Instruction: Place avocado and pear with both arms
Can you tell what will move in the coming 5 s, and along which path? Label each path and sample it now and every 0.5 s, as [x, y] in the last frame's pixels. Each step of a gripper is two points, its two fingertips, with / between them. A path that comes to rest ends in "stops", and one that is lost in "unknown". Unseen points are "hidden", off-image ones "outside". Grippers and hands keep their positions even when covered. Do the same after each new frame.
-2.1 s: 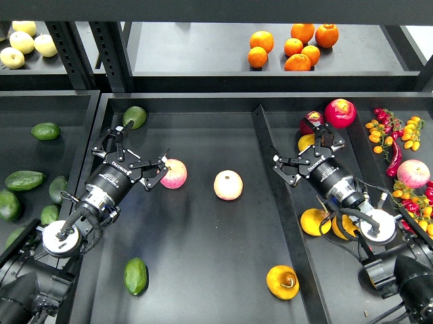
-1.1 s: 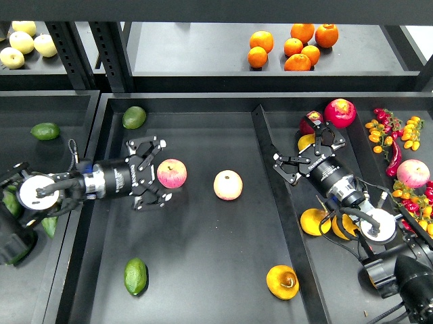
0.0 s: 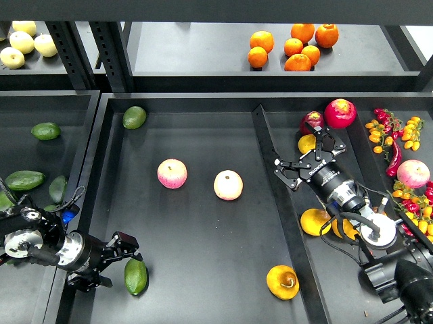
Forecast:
green avocado: [135, 276] [135, 276] [135, 276] [136, 277] [130, 272] [115, 222] [56, 191] [32, 203] [12, 218] [15, 229] [27, 242]
robot's left gripper: [135, 257]/[107, 281] [145, 266]/[116, 290] [150, 272]/[122, 294] [145, 276]/[125, 291] [134, 262]/[124, 268] [104, 207]/[95, 215] [57, 186]/[48, 196] [22, 200]/[12, 211] [5, 221]/outside [15, 234]/[5, 247] [27, 235]/[12, 258]

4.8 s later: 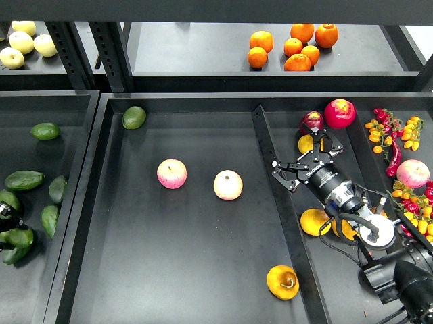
green avocado: [17, 237] [31, 246] [30, 254] [31, 261] stops
robot's left gripper: [24, 238]/[14, 253] [30, 233]/[11, 260] [35, 220]/[15, 250] [61, 158]/[59, 191] [101, 98]/[117, 133] [159, 110]/[183, 144] [154, 127]/[181, 160] [141, 132]/[172, 159] [140, 130]/[170, 156] [141, 132]/[171, 159] [140, 135]/[170, 161]
robot's right gripper: [309, 128]/[279, 151] [309, 128]/[279, 151] [309, 127]/[278, 151] [308, 127]/[278, 150] [307, 123]/[277, 147] [308, 124]/[277, 147] [308, 123]/[278, 147] [262, 118]/[243, 154] [301, 121]/[294, 163] [327, 178]/[337, 216] [331, 215]/[350, 249]

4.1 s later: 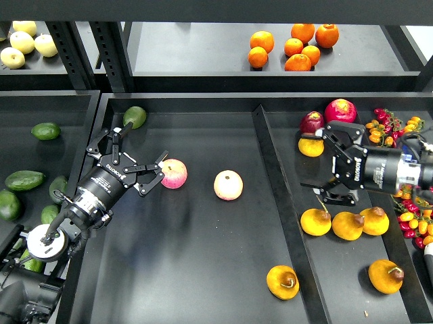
yellow pear: [283, 282] [283, 282] [283, 282] [283, 282] [283, 282] [283, 282] [279, 279] [268, 270] [282, 240] [342, 253] [350, 274]
robot's left gripper: [140, 130]/[171, 157] [140, 132]/[171, 159] [140, 135]/[170, 161] [142, 136]/[172, 163] stops
robot's right gripper: [312, 134]/[309, 176] [329, 191]/[343, 228] [322, 221]/[341, 253] [299, 242]/[318, 274] [288, 249]/[307, 281] [285, 257]/[302, 285] [289, 268]/[294, 276] [277, 260]/[277, 260] [306, 227]/[306, 227] [364, 249]/[364, 250] [362, 270]/[363, 274]

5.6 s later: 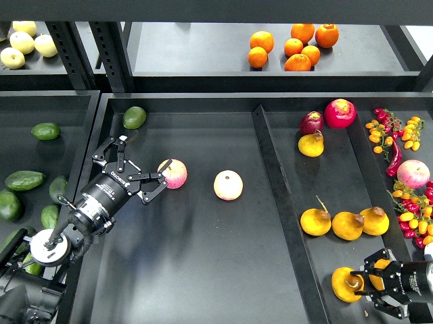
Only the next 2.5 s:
robot's left gripper: [145, 139]/[174, 166] [145, 139]/[174, 166] [146, 136]/[175, 163] [146, 133]/[176, 160] [143, 132]/[174, 158] [147, 126]/[177, 153]
robot's right gripper: [360, 268]/[363, 287] [363, 255]/[369, 292] [352, 181]/[342, 216] [275, 152]/[255, 181] [302, 154]/[275, 178] [310, 125]/[280, 148]

